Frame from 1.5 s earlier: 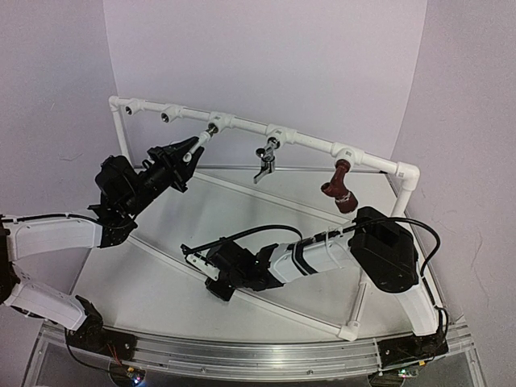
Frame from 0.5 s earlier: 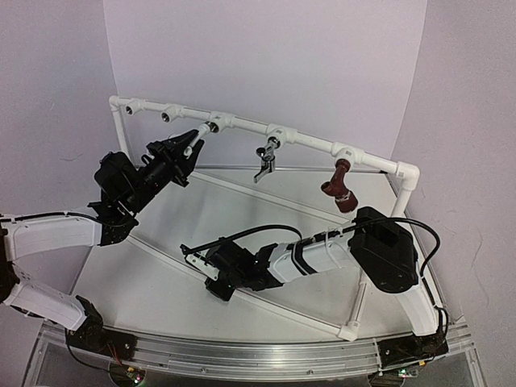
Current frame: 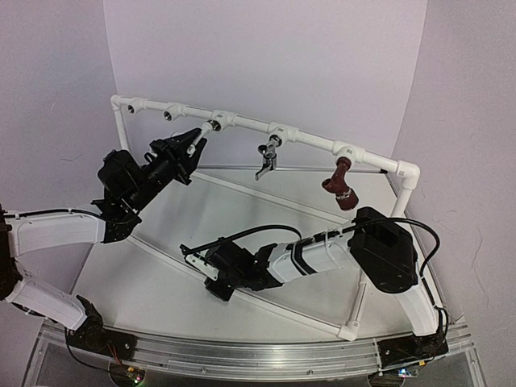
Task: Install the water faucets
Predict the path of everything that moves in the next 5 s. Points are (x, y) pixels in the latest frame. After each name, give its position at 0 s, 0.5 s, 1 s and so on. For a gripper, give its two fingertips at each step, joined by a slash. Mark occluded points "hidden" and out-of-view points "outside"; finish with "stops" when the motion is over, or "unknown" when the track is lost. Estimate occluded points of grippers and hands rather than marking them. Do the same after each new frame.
left gripper: (206, 139)/(201, 128) (209, 139)/(204, 129) (212, 139)/(207, 129) (215, 140)/(210, 130) stops

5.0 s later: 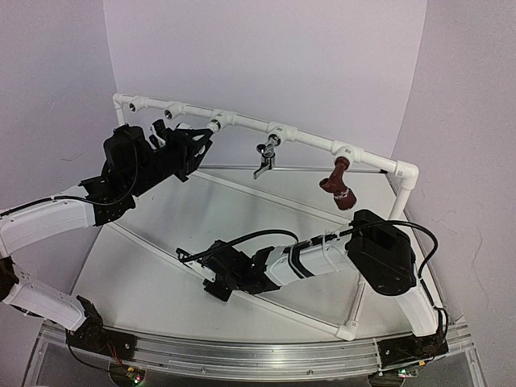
white plastic faucet: (198, 135) (198, 133) (198, 132) (198, 131) (199, 129) (201, 128) (203, 127) (205, 126) (208, 126) stops

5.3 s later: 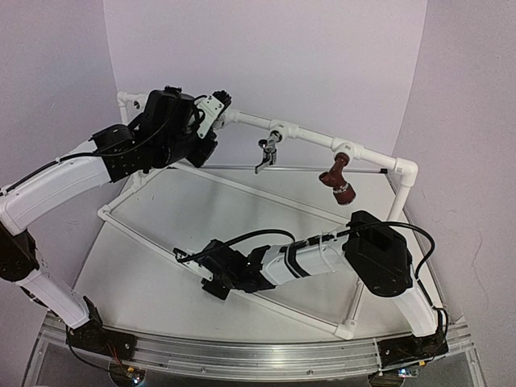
white plastic faucet: hidden hidden hidden (201, 131) (172, 126) (171, 162) (175, 177) (182, 182) (190, 186) (200, 190) (206, 186)
left gripper: (216, 135)/(206, 127) (216, 136)/(207, 127) (213, 137)/(205, 128) (208, 138)/(198, 130) (187, 133)/(176, 129) (188, 166)/(178, 160) (192, 183)/(185, 175) (199, 192)/(193, 183) (200, 195)/(195, 189) (173, 174)/(182, 190) (200, 189)/(193, 182)
right gripper: (206, 289)/(212, 277) (206, 289)/(212, 277) (205, 289)/(212, 277) (205, 289)/(211, 277) (210, 292)/(216, 279) (231, 302)/(239, 287) (220, 259)/(228, 246) (197, 197)/(204, 187) (201, 189)/(207, 181) (211, 191)/(217, 183) (217, 185)/(223, 177)

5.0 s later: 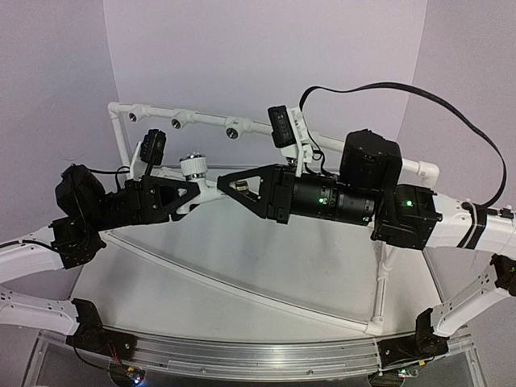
white plastic faucet: (206, 186) (203, 186) (179, 176) (180, 169) (197, 164) (200, 156) (199, 147) (191, 141) (191, 141) (196, 143) (200, 143)
left gripper: (200, 189)/(193, 182) (207, 185)/(199, 179) (184, 172)/(176, 166) (185, 166)/(178, 159) (200, 165)/(196, 154) (204, 160)/(201, 146) (203, 155)/(199, 139) (195, 151)/(191, 133) (195, 151)/(192, 133) (200, 151)/(197, 135) (203, 151)/(201, 135)
right gripper: (217, 185)/(223, 177) (214, 186)/(220, 178) (230, 245)/(254, 237) (242, 283)/(262, 276) (246, 296)/(260, 286) (245, 300)/(256, 289) (242, 299)/(253, 288) (228, 299)/(239, 285) (218, 295)/(229, 281) (212, 289)/(222, 278) (210, 286)/(218, 277)

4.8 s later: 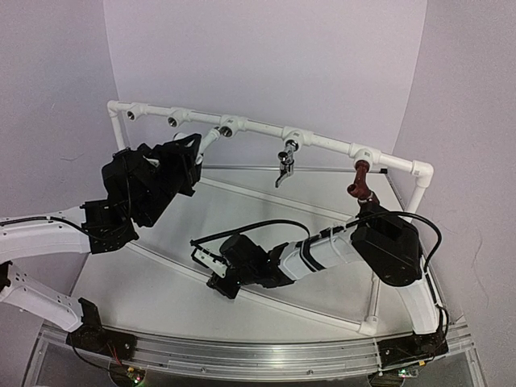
white plastic faucet: (198, 143) (202, 143) (205, 142) (207, 142) (209, 141) (210, 140) (212, 138) (213, 138) stops
left gripper: (202, 152)/(200, 135) (205, 150)/(203, 134) (209, 149)/(207, 133) (211, 149)/(209, 133) (213, 149)/(211, 133) (214, 148)/(213, 132) (216, 144)/(214, 129) (220, 143)/(216, 131) (221, 137)/(213, 137) (222, 132)/(211, 140) (223, 130)/(211, 139)

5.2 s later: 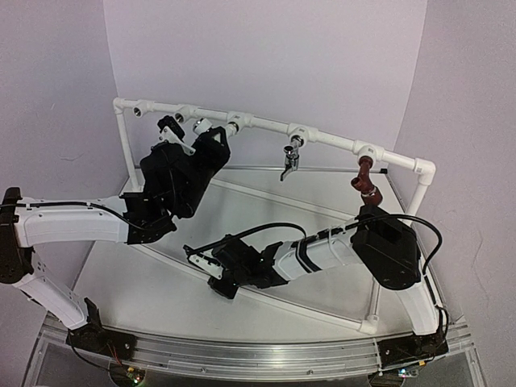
white plastic faucet: (216, 134) (217, 133) (219, 132) (222, 131) (232, 132) (234, 134) (208, 143) (186, 151) (195, 157) (199, 152) (203, 146)
left gripper: (223, 130)/(212, 138) (225, 129)/(213, 136) (228, 128)/(215, 135) (231, 129)/(219, 133) (239, 133)/(227, 131) (239, 138)/(228, 133) (215, 141)/(205, 144) (195, 145)/(187, 154) (200, 148)/(195, 162) (204, 143)/(200, 157) (207, 137)/(204, 152)
right gripper: (210, 286)/(218, 275) (212, 287)/(219, 275) (212, 287)/(219, 275) (212, 287)/(219, 275) (213, 288)/(220, 275) (213, 289)/(221, 277) (217, 297)/(224, 284) (219, 304)/(227, 290) (222, 299)/(229, 289) stops

